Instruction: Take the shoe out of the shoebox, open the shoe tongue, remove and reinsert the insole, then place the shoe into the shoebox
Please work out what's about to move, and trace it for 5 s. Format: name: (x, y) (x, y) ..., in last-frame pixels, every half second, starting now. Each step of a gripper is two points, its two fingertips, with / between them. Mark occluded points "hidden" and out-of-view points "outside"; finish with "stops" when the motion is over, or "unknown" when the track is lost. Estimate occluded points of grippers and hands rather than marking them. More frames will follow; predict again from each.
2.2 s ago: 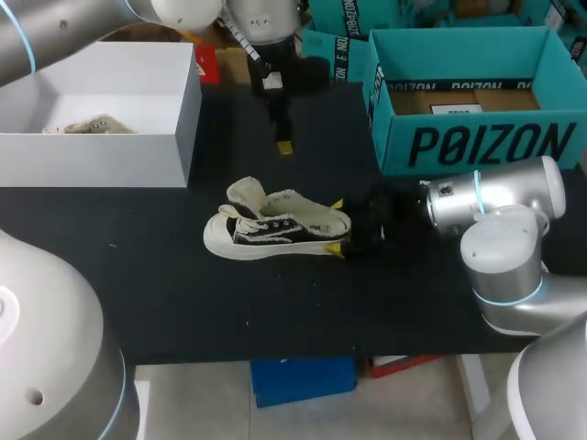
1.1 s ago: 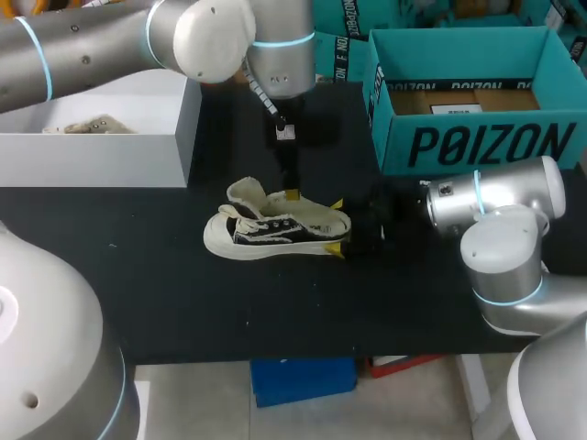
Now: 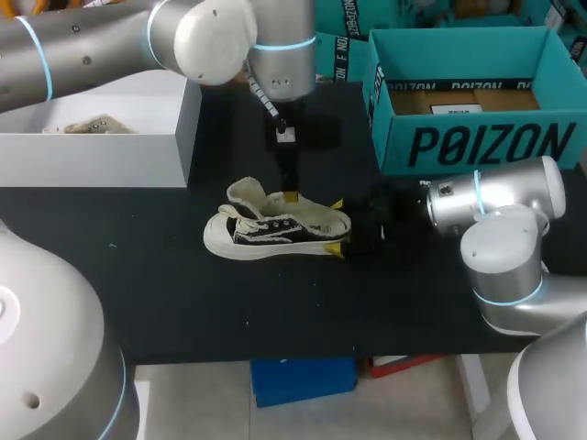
robot's left gripper: (296, 198)/(296, 198) (290, 205)/(290, 205) (288, 222)/(288, 222) (287, 234)/(287, 234) (287, 241)/(287, 241) (291, 242)/(291, 242) (297, 242)/(297, 242) (299, 244)/(299, 244) (298, 240)/(299, 246) (294, 239)/(296, 249) (286, 236)/(288, 249)

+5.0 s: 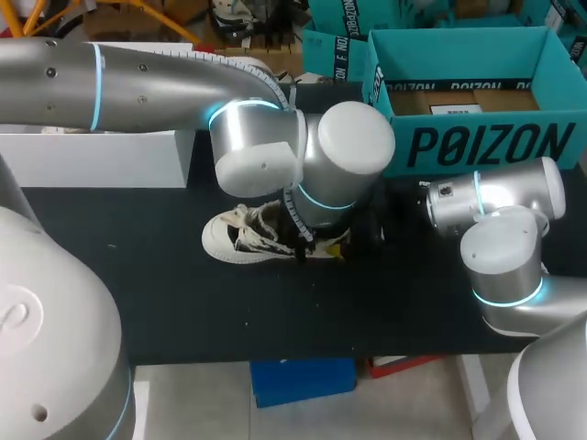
robot's left gripper: (286, 236)/(288, 249) (275, 234)/(276, 248) (273, 228)/(276, 243) (274, 228)/(277, 241) (279, 238)/(279, 239) (283, 236)/(283, 238) (289, 233)/(289, 234) (292, 232)/(292, 234) (290, 227)/(290, 228) (290, 221)/(290, 222) (288, 219)/(288, 220)

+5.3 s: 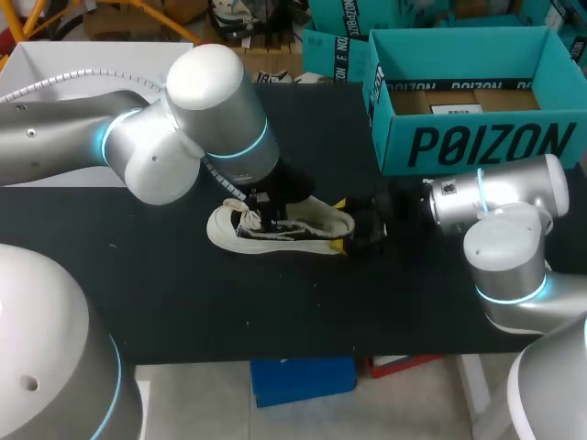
blue insole: (292, 225) (295, 225) (298, 225) (301, 225) (303, 225) (303, 225) (303, 225) (303, 225) (306, 223) (315, 215) (321, 202)
robot's left gripper: (289, 216)/(289, 217) (290, 211)/(290, 212) (292, 209)/(291, 210) (303, 214)/(303, 216) (323, 195)/(316, 218) (340, 205)/(332, 223) (348, 212)/(341, 230) (345, 214)/(342, 225) (347, 216)/(346, 219) (345, 209)/(344, 212) (349, 182)/(347, 185)

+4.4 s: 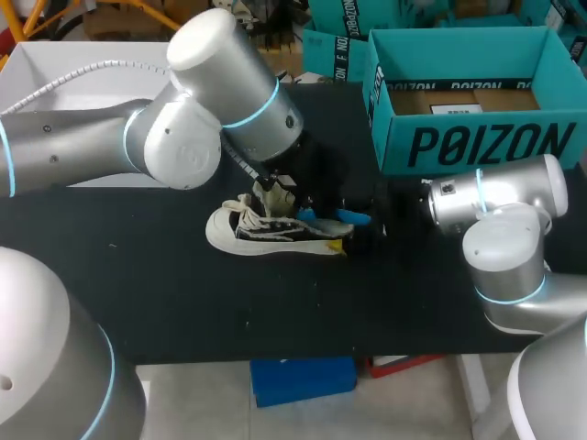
blue insole: (314, 217) (320, 204) (326, 192) (332, 179) (328, 177) (330, 176) (326, 182) (313, 179) stops
robot's left gripper: (345, 211)/(343, 214) (349, 188)/(348, 191) (350, 156)/(348, 160) (352, 155)/(350, 159) (347, 148)/(346, 152) (331, 134)/(330, 137) (320, 129)/(318, 132) (303, 124)/(302, 126) (298, 123)/(297, 125) stops
robot's right gripper: (328, 244)/(330, 217) (328, 244)/(330, 217) (328, 244)/(330, 217) (328, 244)/(330, 217) (328, 244)/(330, 217) (328, 244)/(330, 217) (328, 244)/(330, 217) (328, 244)/(330, 217) (328, 244)/(330, 217) (331, 244)/(330, 206) (343, 231)/(338, 194)

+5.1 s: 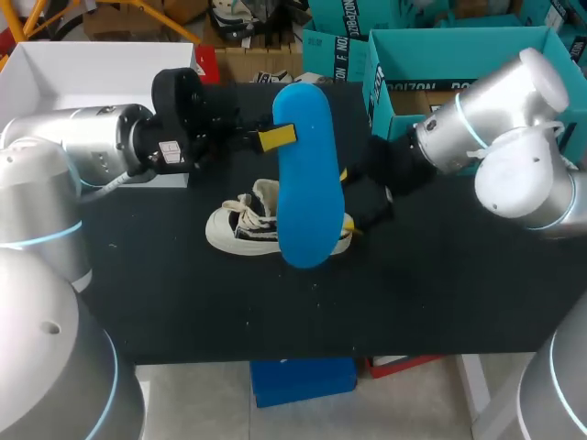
robot's right gripper: (344, 228)/(339, 191) (346, 218)/(339, 181) (344, 212)/(337, 174) (339, 208)/(332, 171) (335, 207)/(328, 170) (330, 206)/(324, 170) (321, 203)/(316, 167) (327, 208)/(322, 170) (326, 211)/(324, 173) (326, 215)/(326, 177) (325, 226)/(327, 188)

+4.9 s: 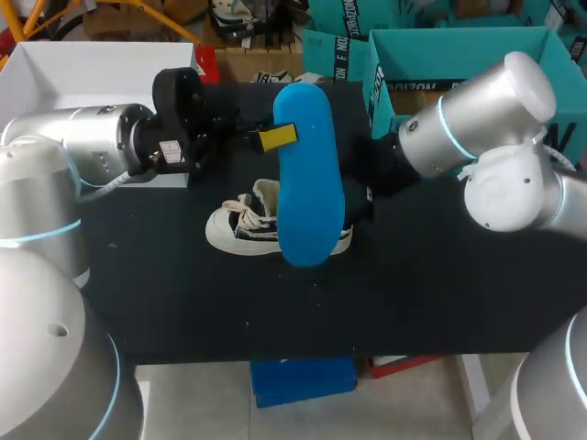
robot's right gripper: (326, 223)/(327, 185) (328, 234)/(330, 195) (331, 240)/(333, 202) (332, 245)/(334, 208) (338, 239)/(339, 202) (347, 213)/(344, 177) (338, 205)/(332, 171) (321, 202)/(314, 169) (306, 211)/(302, 179) (298, 224)/(297, 191) (298, 223)/(297, 194)

